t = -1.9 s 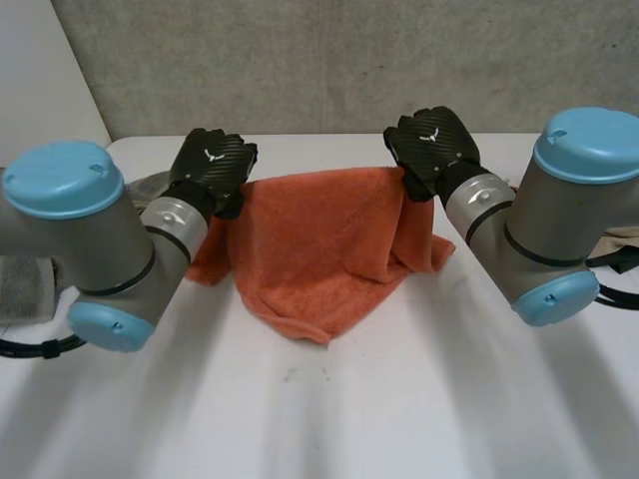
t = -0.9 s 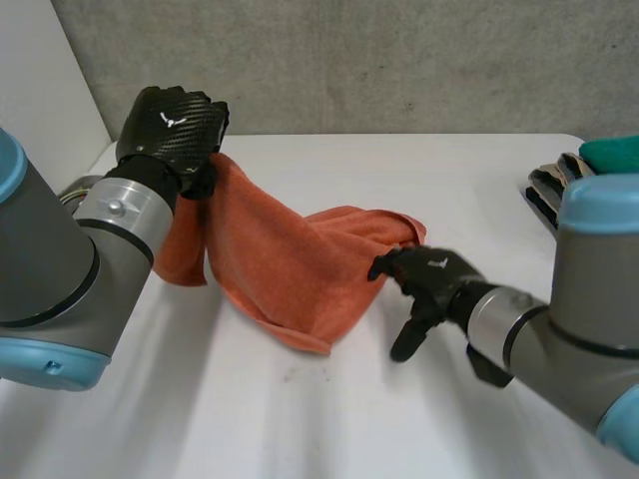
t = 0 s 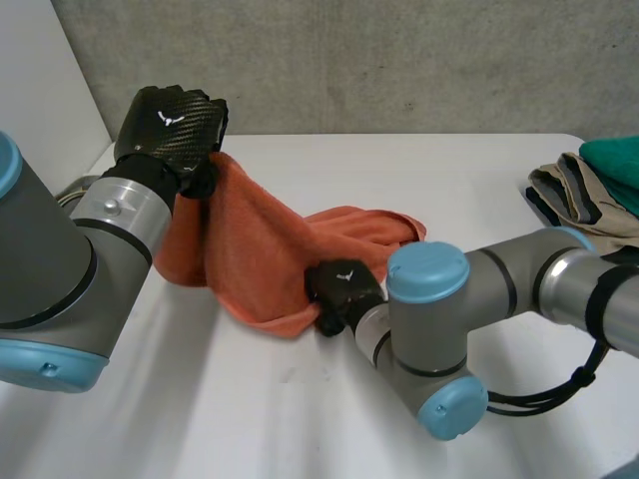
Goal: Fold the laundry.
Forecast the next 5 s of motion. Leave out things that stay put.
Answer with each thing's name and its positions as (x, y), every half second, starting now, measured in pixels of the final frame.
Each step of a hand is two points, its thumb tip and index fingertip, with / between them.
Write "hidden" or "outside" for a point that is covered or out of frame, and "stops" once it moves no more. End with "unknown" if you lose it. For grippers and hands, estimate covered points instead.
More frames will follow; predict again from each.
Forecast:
orange towel: (283, 249) (309, 264) (336, 278) (357, 289) (357, 288) (356, 287) (361, 285) (372, 281) (370, 256) (316, 147) (345, 209)
left robot hand: (212, 182)/(218, 155) (236, 238)/(248, 188) (260, 295)/(278, 222) (277, 331)/(298, 247) (265, 286)/(278, 240) (255, 265)/(265, 233) (241, 263)/(250, 233) (222, 262)/(230, 237) (202, 242)/(211, 220) (180, 147)/(190, 116) (195, 244)/(206, 218)
right robot hand: (324, 326)/(312, 297) (362, 301)/(348, 273) (399, 276)/(384, 248) (436, 259)/(422, 225) (476, 274)/(466, 206) (474, 325)/(469, 251) (483, 322)/(475, 264) (515, 268)/(500, 229) (540, 208)/(520, 183) (535, 126)/(521, 93) (527, 238)/(520, 211)

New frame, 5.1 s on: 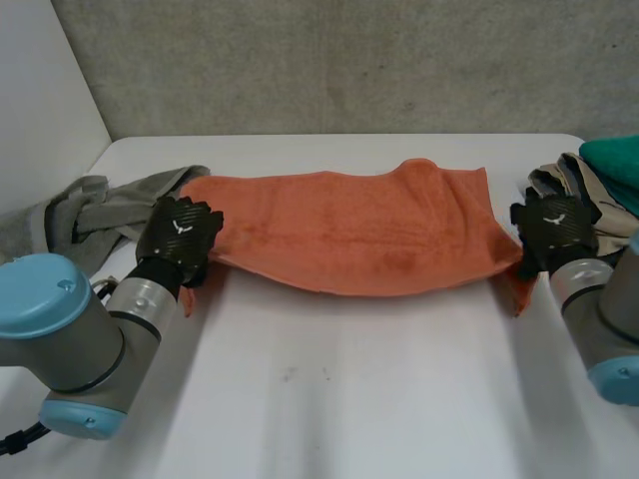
orange towel: (355, 230) (354, 232) (347, 239) (364, 249) (384, 297) (377, 265) (374, 270) (399, 275) (413, 280) (379, 282) (343, 283)
left robot hand: (200, 273)/(212, 249) (198, 278)/(210, 253) (199, 311)/(205, 284) (161, 324)/(176, 294) (166, 326)/(187, 297) (214, 237)/(222, 214) (190, 236)/(213, 153) (192, 255)/(214, 168) (187, 267)/(206, 174) (160, 248)/(175, 146) (177, 247)/(193, 145)
right robot hand: (525, 270)/(520, 244) (532, 298)/(528, 275) (553, 268)/(546, 250) (596, 288)/(575, 262) (611, 308)/(583, 283) (530, 216)/(520, 194) (562, 241)/(537, 161) outside outside (403, 219)/(372, 186) (271, 290)/(243, 255)

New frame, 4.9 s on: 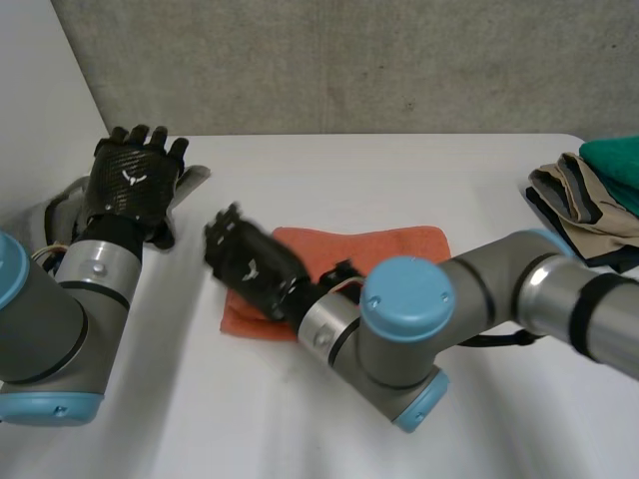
orange towel: (339, 282) (357, 286) (337, 287) (323, 296) (323, 298) (323, 298) (323, 298) (312, 288) (318, 260) (459, 98) (564, 53)
left robot hand: (167, 244)/(182, 142) (218, 256)/(239, 156) (230, 257)/(253, 155) (279, 251)/(303, 147) (291, 325)/(299, 236) (291, 249)/(329, 144) (298, 264)/(375, 150) (298, 267)/(373, 155) stops
right robot hand: (240, 290)/(211, 254) (397, 291)/(373, 258) (373, 284)/(348, 257) (361, 276)/(335, 201) (365, 320)/(343, 246) (383, 267)/(345, 181) (354, 354)/(315, 279) (345, 332)/(309, 269) (352, 289)/(323, 244) (516, 110)/(493, 82) outside

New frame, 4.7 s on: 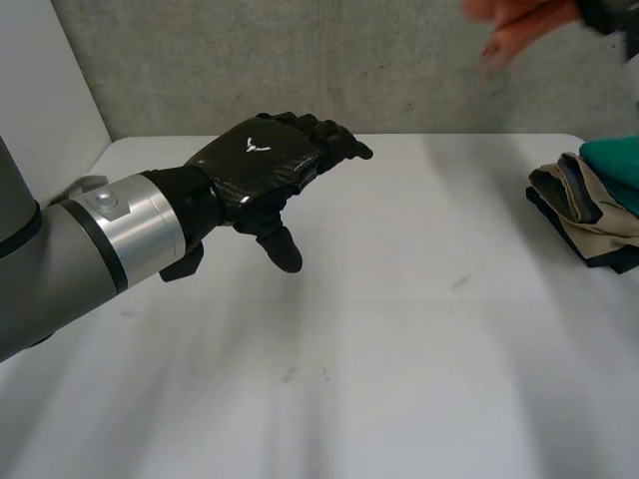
orange towel: (529, 20) (587, 75) (632, 122) (621, 135) (614, 150) (614, 163) stops
grey towel: (88, 232) (88, 232) (88, 232) (88, 232) (88, 232) (88, 232) (88, 232) (88, 232) (90, 222) (143, 209) (322, 304)
left robot hand: (295, 268)/(370, 155) (295, 270)/(370, 157) (296, 272)/(370, 160) (296, 275)/(371, 164) (297, 279)/(372, 167) (299, 280)/(374, 168) (299, 277)/(374, 165) (171, 251)/(222, 161) (50, 215)/(73, 157) (125, 197)/(145, 156) (287, 284)/(323, 189)
right robot hand: (597, 25)/(576, 3) outside outside outside outside outside outside outside (493, 305)/(442, 227) (497, 296)/(451, 217) (492, 272)/(454, 188)

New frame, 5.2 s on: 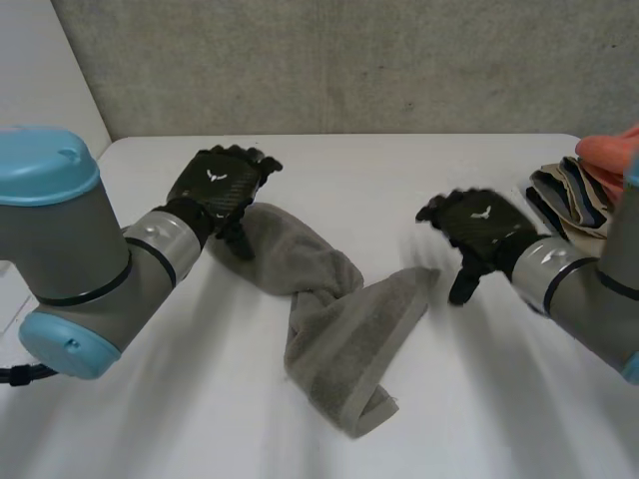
grey towel: (324, 309) (319, 307) (302, 108) (312, 252) (312, 286) (312, 286) (312, 286) (288, 243) (268, 200) (280, 205) (305, 195)
left robot hand: (249, 256)/(280, 167) (245, 260)/(267, 218) (197, 72)/(207, 38) (224, 286)/(244, 238) (197, 242)/(227, 139) (193, 276)/(228, 215) (198, 269)/(216, 244) (165, 147)/(183, 114) (113, 68)/(135, 20) (122, 118)/(146, 68) (153, 137)/(165, 105)
right robot hand: (456, 300)/(418, 217) (404, 344)/(374, 277) (412, 85)/(396, 35) (432, 275)/(389, 213) (460, 250)/(425, 156) (469, 296)/(442, 222) (485, 299)/(459, 226) (478, 290)/(450, 217) (420, 318)/(396, 251) (455, 222)/(445, 202) (474, 117)/(460, 83)

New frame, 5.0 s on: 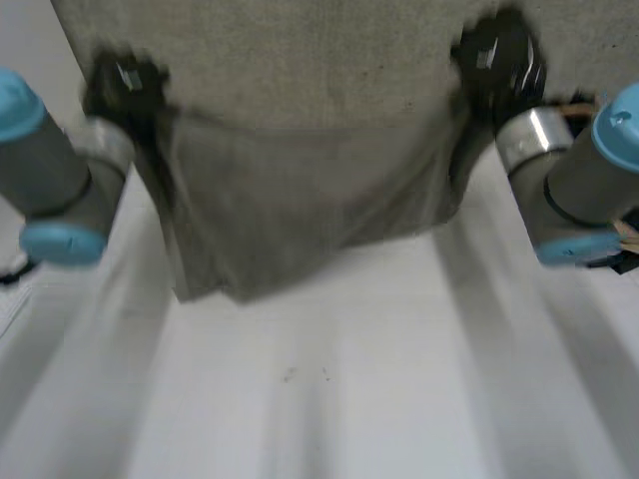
grey towel: (305, 195) (308, 218) (328, 229) (329, 230) (327, 230) (327, 222) (327, 212) (327, 202) (332, 228) (338, 262) (341, 271)
left robot hand: (153, 137)/(165, 105) (161, 209)/(172, 178) (148, 224)/(159, 191) (134, 211)/(146, 178) (133, 206)/(145, 173) (134, 195)/(146, 163) (135, 182)/(148, 152) (136, 169)/(149, 140) (131, 226)/(148, 196) (125, 299)/(147, 269) (141, 291)/(160, 263)
right robot hand: (474, 117)/(460, 83) (460, 226)/(440, 189) (477, 256)/(456, 181) (505, 267)/(490, 209) (489, 282)/(473, 237) (496, 245)/(480, 205) (512, 196)/(497, 160) (528, 147)/(513, 115) (548, 198)/(528, 167) (570, 273)/(543, 243) (549, 273)/(524, 242)

